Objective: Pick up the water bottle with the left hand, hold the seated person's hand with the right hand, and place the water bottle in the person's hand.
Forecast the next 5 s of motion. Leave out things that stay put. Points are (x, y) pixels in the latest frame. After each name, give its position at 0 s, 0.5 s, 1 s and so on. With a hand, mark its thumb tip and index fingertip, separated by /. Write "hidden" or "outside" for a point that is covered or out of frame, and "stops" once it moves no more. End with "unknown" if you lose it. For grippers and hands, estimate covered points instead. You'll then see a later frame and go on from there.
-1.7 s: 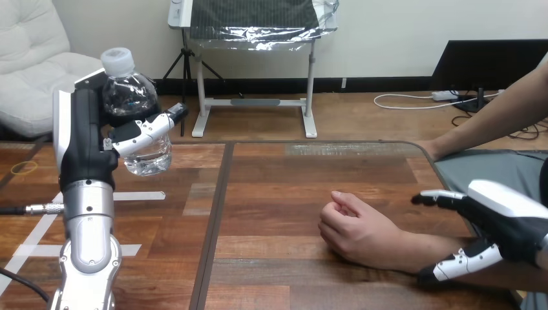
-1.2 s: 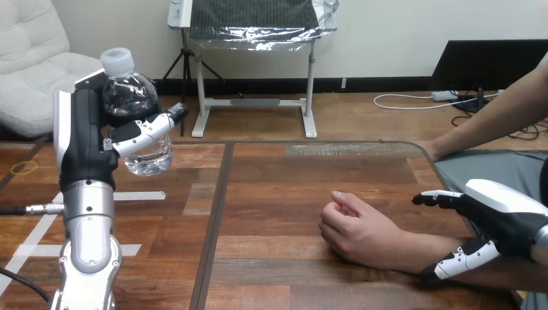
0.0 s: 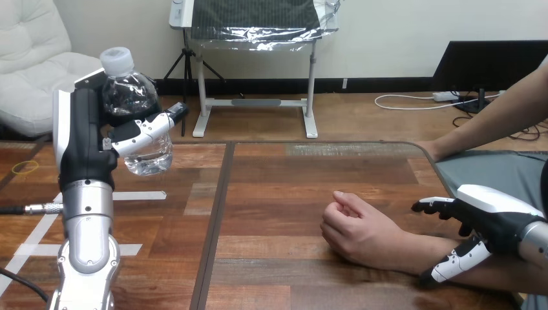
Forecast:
clear plastic water bottle: (134, 114) (131, 113) (128, 113) (125, 112) (122, 111) (119, 110) (110, 109) (106, 108) (104, 108) (102, 107) (98, 106)
left robot hand: (185, 108)/(151, 85) (181, 106)/(147, 84) (178, 105)/(145, 83) (175, 104)/(142, 82) (173, 103)/(140, 81) (169, 101)/(135, 80) (159, 98)/(127, 78) (156, 96)/(125, 77) (154, 94)/(123, 77) (152, 93)/(122, 77) (150, 92)/(121, 77)
right robot hand: (420, 281)/(413, 209) (420, 284)/(414, 216) (416, 282)/(414, 221) (409, 272)/(413, 224) (401, 261)/(413, 226) (399, 269)/(408, 226) (405, 273)/(408, 227) (408, 275)/(407, 222) (415, 283)/(406, 219) (417, 292)/(403, 222) (405, 292)/(395, 222)
human hand: (334, 194)/(342, 213) (334, 194)/(342, 213) (333, 194)/(342, 214) (332, 195)/(341, 214) (330, 195)/(340, 215) (326, 198)/(338, 217) (324, 200)/(337, 218) stops

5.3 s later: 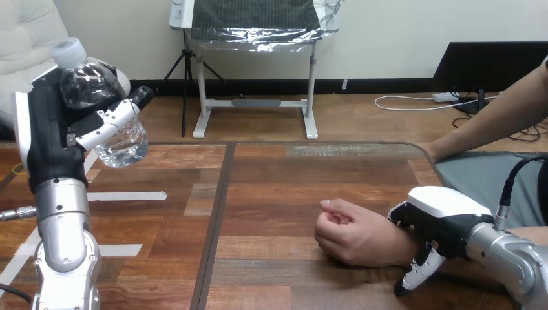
right robot hand: (399, 292)/(390, 221) (389, 283)/(388, 223) (385, 279)/(387, 225) (384, 279)/(386, 227) (385, 279)/(387, 228) (385, 285)/(388, 228) (387, 295)/(388, 228) (390, 296)/(389, 227) (391, 297)/(390, 227) (395, 298)/(390, 226) (398, 299)/(390, 225)

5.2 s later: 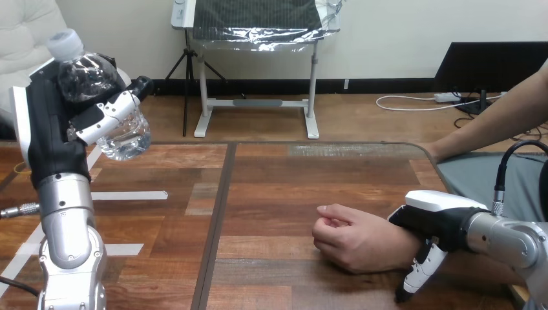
right robot hand: (400, 299)/(390, 224) (401, 299)/(390, 223) (402, 300)/(390, 222) (402, 300)/(390, 222) (404, 300)/(391, 222) (409, 299)/(395, 223) (416, 298)/(401, 224) (423, 294)/(408, 221) (427, 291)/(413, 217) (432, 291)/(417, 217) (433, 291)/(420, 217)
human hand: (318, 209)/(332, 226) (318, 209)/(333, 227) (319, 210)/(333, 227) (319, 211)/(334, 228) (319, 212)/(334, 229) (321, 212)/(335, 229) (326, 211)/(340, 229) (334, 209)/(348, 228) (342, 205)/(355, 225) (346, 203)/(359, 224) (349, 203)/(361, 224)

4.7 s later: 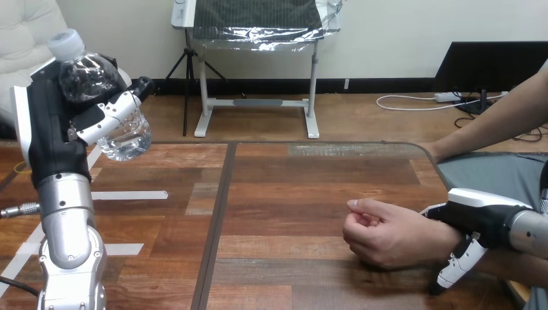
right robot hand: (433, 291)/(420, 218) (433, 291)/(419, 215) (430, 293)/(414, 208) (420, 290)/(408, 203) (414, 283)/(408, 200) (408, 283)/(405, 201) (407, 282)/(403, 200) (406, 282)/(401, 199) (406, 283)/(400, 200) (410, 279)/(404, 198) (414, 271)/(411, 190)

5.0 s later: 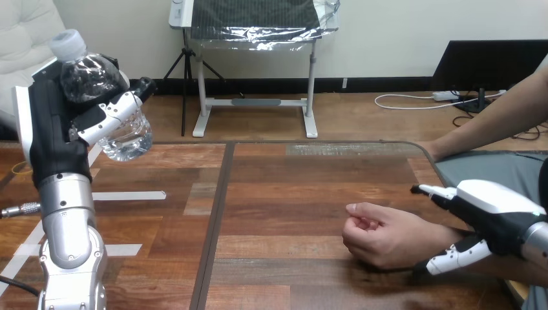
right robot hand: (414, 271)/(411, 190) (420, 264)/(417, 183) (423, 263)/(421, 182) (426, 272)/(422, 193) (431, 284)/(423, 207) (441, 293)/(427, 217) (456, 298)/(436, 223) (462, 294)/(446, 222) (470, 290)/(457, 219) (475, 288)/(461, 217) (473, 287)/(462, 215)
human hand: (347, 207)/(360, 227) (346, 207)/(359, 227) (345, 207)/(358, 227) (345, 207)/(358, 227) (346, 208)/(359, 227) (348, 208)/(360, 227) (349, 208)/(361, 227) (350, 206)/(362, 224) (352, 202)/(365, 220) (355, 199)/(369, 215) (358, 197)/(369, 213)

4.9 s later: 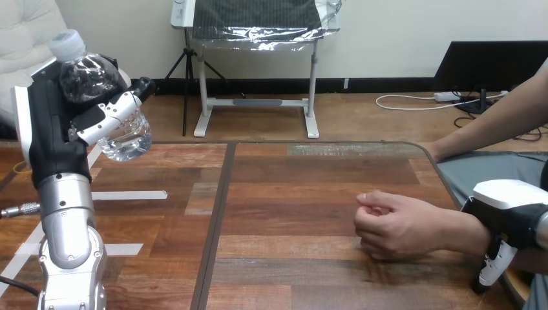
clear plastic water bottle: (99, 98) (103, 99) (107, 100) (116, 104) (135, 114) (150, 124) (164, 130) (174, 133) (183, 135) (196, 137) (215, 141)
left robot hand: (152, 83)/(121, 74) (155, 84)/(123, 75) (157, 85)/(126, 76) (166, 90)/(135, 80) (184, 102)/(152, 88) (198, 113)/(165, 97) (212, 121)/(179, 103) (223, 125)/(190, 105) (230, 126)/(198, 107) (241, 129)/(211, 110) (257, 132)/(228, 114)
right robot hand: (474, 288)/(462, 216) (468, 283)/(461, 213) (462, 278)/(459, 211) (455, 272)/(456, 207) (446, 264)/(450, 200) (433, 257)/(439, 190) (423, 251)/(430, 183) (416, 244)/(424, 178) (410, 237)/(417, 173) (399, 229)/(407, 166) (383, 220)/(393, 157)
human hand: (358, 198)/(370, 214) (359, 195)/(368, 211) (360, 191)/(365, 208) (358, 186)/(357, 203) (352, 177)/(340, 196) (341, 165)/(321, 190) (332, 157)/(306, 184) (326, 151)/(297, 181) (319, 146)/(289, 180) (309, 143)/(277, 180) (294, 142)/(260, 176)

